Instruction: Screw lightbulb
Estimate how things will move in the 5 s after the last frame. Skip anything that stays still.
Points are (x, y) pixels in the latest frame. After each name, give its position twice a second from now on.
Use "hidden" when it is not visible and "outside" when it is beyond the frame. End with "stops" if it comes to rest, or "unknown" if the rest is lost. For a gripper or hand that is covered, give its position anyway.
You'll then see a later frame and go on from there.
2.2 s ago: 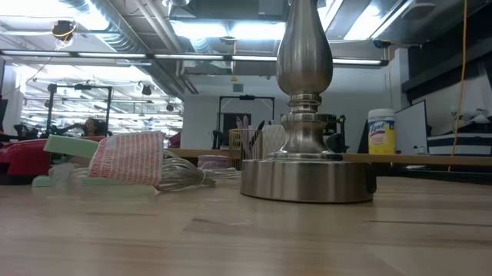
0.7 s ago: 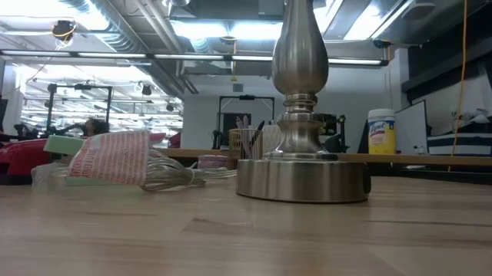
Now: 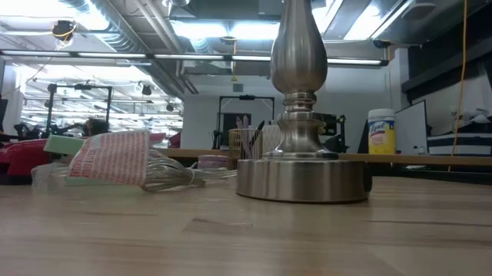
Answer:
brushed metal table lamp: (301, 116) (291, 115) (289, 116) (288, 116) (286, 117) (282, 116) stops

